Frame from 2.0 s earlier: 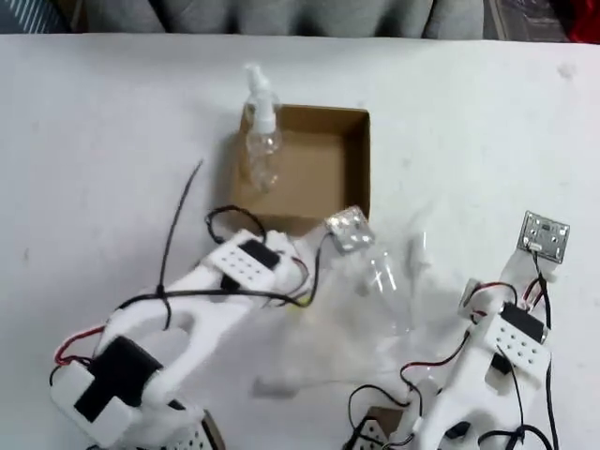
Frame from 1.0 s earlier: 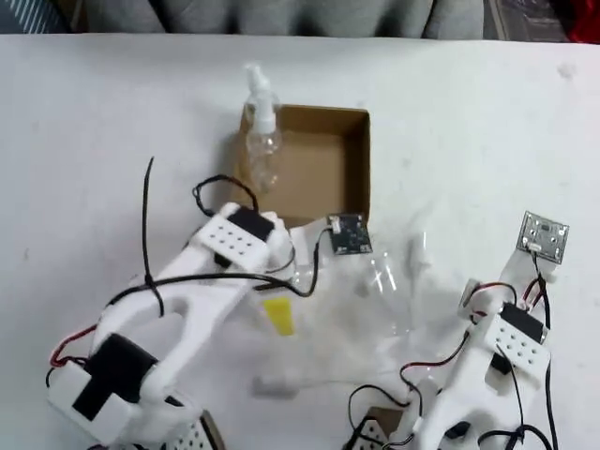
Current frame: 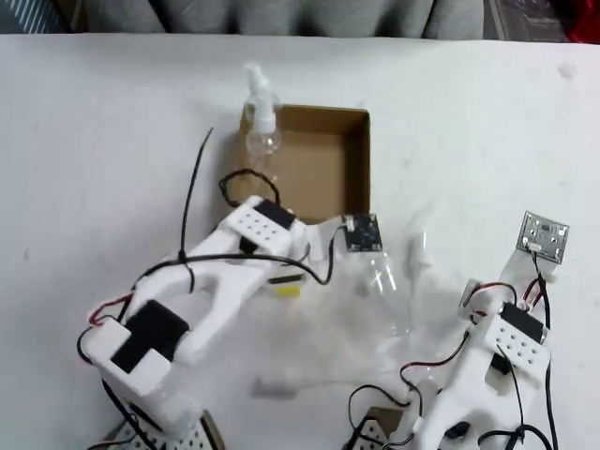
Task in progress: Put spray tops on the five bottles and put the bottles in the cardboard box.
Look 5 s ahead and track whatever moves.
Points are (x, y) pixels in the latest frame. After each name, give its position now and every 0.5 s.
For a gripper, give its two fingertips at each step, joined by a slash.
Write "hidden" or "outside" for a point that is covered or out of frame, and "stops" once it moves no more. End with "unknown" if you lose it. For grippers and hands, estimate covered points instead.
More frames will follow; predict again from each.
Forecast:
clear plastic bottle: (264, 289) (264, 287) (259, 283) (259, 283) (254, 278) (229, 270) (181, 262) (155, 252) (140, 244) (131, 239) (128, 237)
left gripper: (292, 296)/(283, 264) (296, 295)/(281, 264) (278, 310)/(268, 262) (276, 305)/(265, 261) (274, 294)/(262, 258) (259, 280)/(238, 249) (218, 240)/(181, 229) (182, 217)/(144, 217) (159, 204)/(122, 211) (149, 199)/(112, 207) (145, 196)/(108, 206)
right gripper: (487, 298)/(502, 304) (487, 298)/(502, 304) (487, 298)/(502, 304) (487, 298)/(502, 304) (487, 298)/(502, 304) (487, 298)/(502, 304) (478, 289)/(494, 292) (424, 278)/(441, 272) (362, 301)/(374, 283) (302, 373)/(300, 344) (277, 393)/(272, 370)

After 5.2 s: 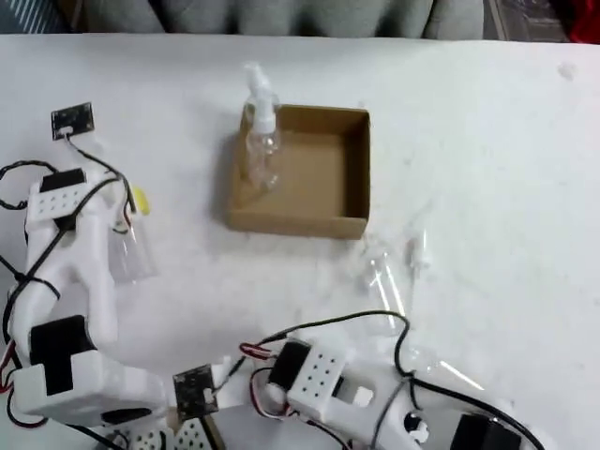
clear plastic bottle: (127, 236) (127, 236) (127, 233) (134, 230) (146, 227) (172, 224) (197, 221) (201, 220) (198, 219) stops
white spray top with tube: hidden hidden hidden hidden hidden hidden (343, 159) (302, 137) (251, 109) (201, 81) (191, 84)
left gripper: (144, 196)/(108, 205) (144, 196)/(108, 205) (143, 191)/(106, 200) (150, 189)/(113, 195) (165, 188)/(127, 192) (200, 193)/(154, 191) (234, 198)/(182, 190) (238, 199)/(185, 189) (235, 199)/(182, 187) stops
right gripper: (274, 390)/(270, 373) (278, 334)/(279, 317) (426, 262)/(437, 250) (422, 247)/(436, 239) (384, 237)/(401, 231) (361, 186)/(385, 180) (339, 134)/(369, 130) (290, 99)/(324, 93) (234, 69)/(271, 60) (178, 39)/(219, 26) (167, 44)/(208, 32)

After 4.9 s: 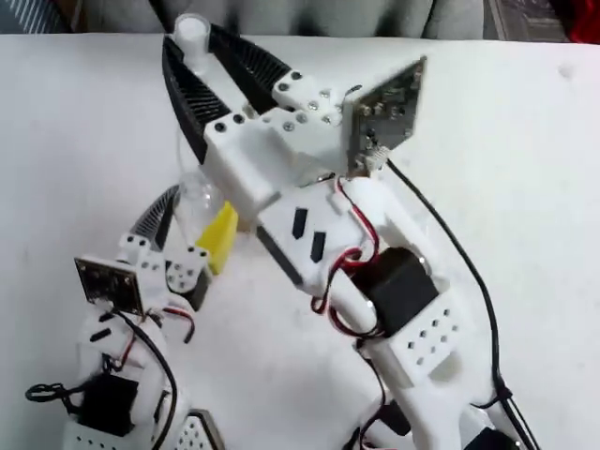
clear plastic bottle: (195, 217) (195, 217) (195, 219) (194, 218) (181, 210) (172, 193) (175, 189) (188, 206) (181, 222) (192, 209) (207, 169)
white spray top with tube: (190, 78) (193, 109) (199, 153) (196, 172) (180, 172) (165, 149) (164, 139) (184, 159) (174, 193) (188, 181) (204, 135)
left gripper: (232, 200)/(179, 185) (231, 201)/(179, 185) (232, 204)/(182, 185) (230, 201)/(179, 185) (221, 189)/(164, 182) (209, 167)/(151, 165) (212, 155)/(154, 161) (229, 176)/(171, 178) (225, 191)/(159, 192) (234, 182)/(173, 180) (247, 140)/(189, 138)
right gripper: (167, 36)/(209, 23) (170, 78)/(206, 66) (179, 132)/(212, 120) (172, 152)/(213, 123) (223, 208)/(244, 194) (236, 255)/(246, 247) (198, 281)/(209, 270) (186, 287)/(202, 261) (209, 276)/(222, 255) (304, 252)/(315, 243) (372, 256)/(383, 251)

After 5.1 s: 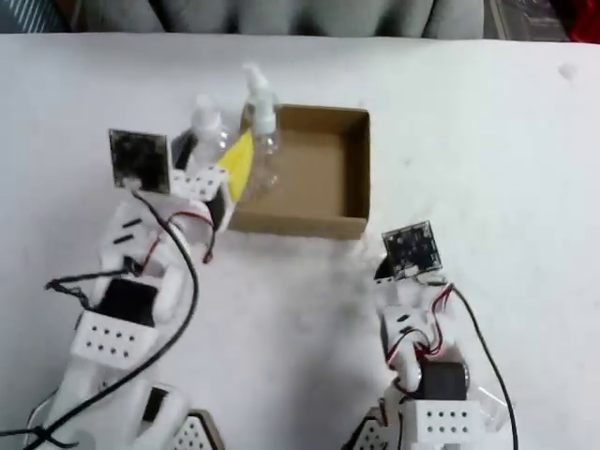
clear plastic bottle: (210, 159) (220, 167) (230, 165) (232, 161) (242, 171) (246, 178) (247, 181) (248, 184) (253, 186) (258, 189) (260, 190)
white spray top with tube: (207, 124) (217, 135) (229, 132) (232, 130) (243, 138) (247, 147) (248, 151) (249, 156) (255, 159) (260, 163) (262, 164)
clear plastic bottle: (387, 287) (382, 289) (356, 299) stops
left gripper: (250, 130)/(192, 128) (259, 137)/(202, 134) (267, 136)/(214, 129) (270, 131)/(217, 125) (275, 147)/(226, 143) (277, 157)/(230, 152) (277, 162)/(231, 156) (278, 168)/(232, 159) (290, 175)/(234, 160) (301, 183)/(236, 161) (306, 189)/(236, 165)

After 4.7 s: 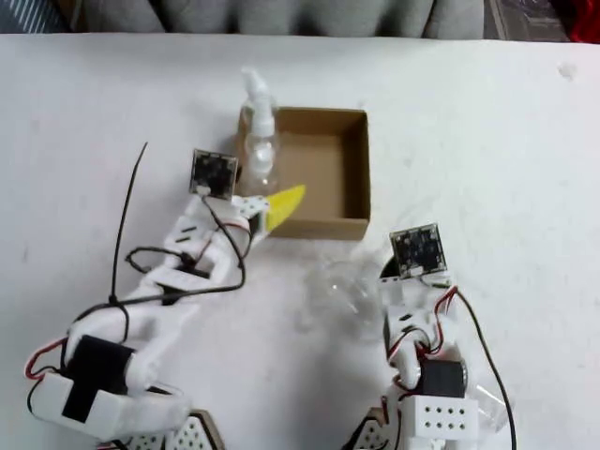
left gripper: (306, 186)/(236, 161) (300, 201)/(230, 172) (287, 243)/(217, 203) (278, 292)/(208, 249) (277, 292)/(207, 251) (235, 274)/(215, 261) (230, 275)/(215, 263) stops
right gripper: (391, 257)/(402, 253) (391, 257)/(402, 253) (391, 257)/(402, 253) (391, 257)/(402, 253) (423, 245)/(435, 243) (437, 219)/(451, 218) (429, 228)/(448, 227) (422, 235)/(446, 235) (425, 235)/(447, 236) (443, 218)/(465, 220) (448, 214)/(471, 216)

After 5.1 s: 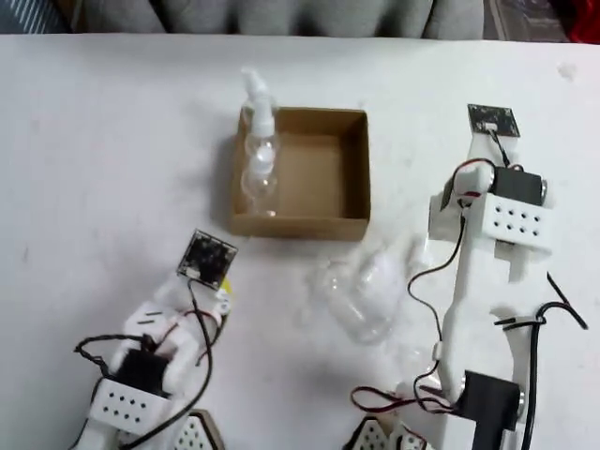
white spray top with tube: (414, 264) (414, 264) (414, 264) (414, 264) (414, 257) hidden hidden hidden (282, 274) stops
left gripper: (226, 277)/(215, 265) (226, 277)/(215, 265) (226, 277)/(215, 265) (226, 277)/(215, 265) (206, 268)/(193, 259) (196, 261)/(183, 254) stops
right gripper: (448, 214)/(472, 217) (432, 225)/(456, 233) (416, 237)/(440, 249) (408, 247)/(432, 257) (410, 234)/(428, 243) (338, 247)/(354, 245) (285, 260)/(302, 250) (257, 268)/(276, 253) (324, 230)/(347, 221) (374, 250)/(382, 232) (400, 267)/(397, 243)

